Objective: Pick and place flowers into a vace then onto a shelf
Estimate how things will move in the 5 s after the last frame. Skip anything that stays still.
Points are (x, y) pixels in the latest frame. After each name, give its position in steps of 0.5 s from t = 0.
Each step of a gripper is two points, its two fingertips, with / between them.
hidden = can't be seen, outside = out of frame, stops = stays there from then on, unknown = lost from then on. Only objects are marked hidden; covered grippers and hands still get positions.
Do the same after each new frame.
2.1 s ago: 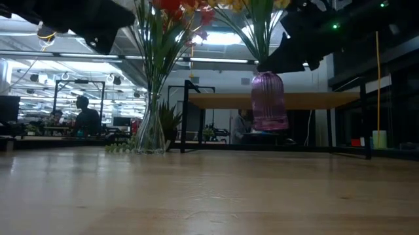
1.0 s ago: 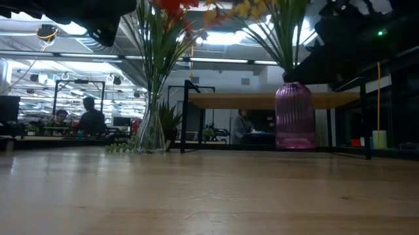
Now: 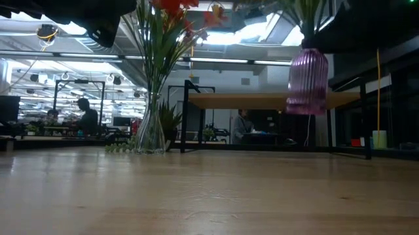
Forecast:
purple ribbed glass vase: (308, 79) (309, 58) (305, 51) (301, 40) (308, 53) (312, 63) (318, 73) (315, 73) (312, 73) stops
yellow flower bunch: (304, 17) (312, 9) (311, 7) (306, 4) (308, 9) (308, 16) (308, 23) (304, 24) (301, 24) stops
robot's right gripper: (301, 48)/(305, 51) (306, 25)/(309, 29) (304, 21)/(308, 25) (298, 13)/(303, 16) (303, 28)/(309, 31) (305, 42)/(312, 43) (308, 57)/(314, 58) (304, 61)/(314, 63) (302, 62)/(313, 64) (298, 58)/(308, 60) (300, 59)/(308, 60)

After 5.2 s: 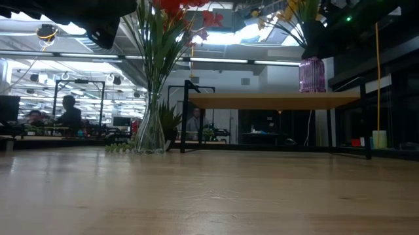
clear glass vase: (151, 127) (151, 127) (151, 127) (151, 127) (151, 127) (151, 127) (151, 127) (151, 127) (151, 127) (152, 127) (160, 127)
red flower bunch: (164, 47) (164, 47) (164, 47) (164, 47) (164, 47) (164, 47) (164, 47) (164, 47) (164, 47) (166, 47) (175, 45)
robot's left gripper: (135, 6)/(135, 6) (135, 8)/(134, 7) (135, 8)/(134, 7) (135, 8)/(134, 7) (136, 40)/(135, 39) (142, 49)/(142, 45) (142, 72)/(145, 67) (138, 95)/(149, 95) (145, 107)/(158, 109) (149, 105)/(161, 106) (160, 109)/(166, 109)
robot's right gripper: (300, 60)/(310, 61) (297, 57)/(310, 61) (300, 48)/(310, 53) (301, 23)/(307, 32) (308, 9)/(308, 9) (309, 20)/(308, 21) (303, 34)/(303, 35) (289, 81)/(288, 81) (285, 80)/(285, 80) (284, 80)/(284, 80) (281, 81)/(281, 81)

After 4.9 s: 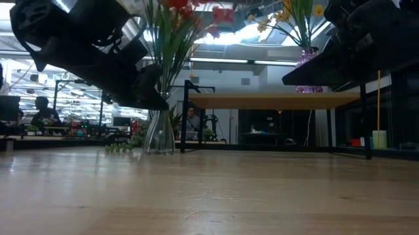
clear glass vase: (160, 127) (164, 123) (180, 103) (201, 75) (216, 58) (221, 68) (217, 75) (218, 77) stops
red flower bunch: (174, 45) (177, 40) (185, 27) (201, 14) (212, 8) (221, 14) (222, 20) (224, 21) (227, 22) stops
robot's left gripper: (159, 109)/(166, 109) (164, 105)/(169, 105) (179, 78)/(182, 75) (199, 52)/(205, 49) (209, 40)/(214, 37) (218, 51)/(223, 49) (215, 62)/(220, 61) (218, 67)/(224, 66) (216, 68)/(225, 67) (212, 49)/(220, 46) (195, 23)/(199, 20)

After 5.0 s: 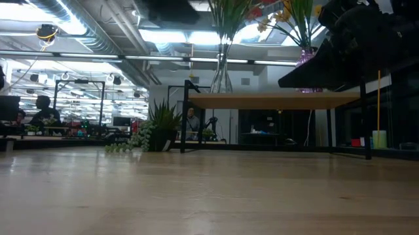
robot's left gripper: (197, 22)/(201, 19) (154, 34)/(154, 34) (122, 44)/(122, 44) (113, 43)/(113, 43) (111, 54)/(111, 54) (115, 59)/(115, 59) stops
robot's right gripper: (277, 84)/(277, 84) (271, 68)/(271, 68) (262, 38)/(262, 38) (289, 17)/(289, 17) (320, 19)/(320, 20) (337, 38)/(336, 38) (338, 33)/(338, 34) (338, 34)/(337, 34) (352, 44)/(352, 44) stops

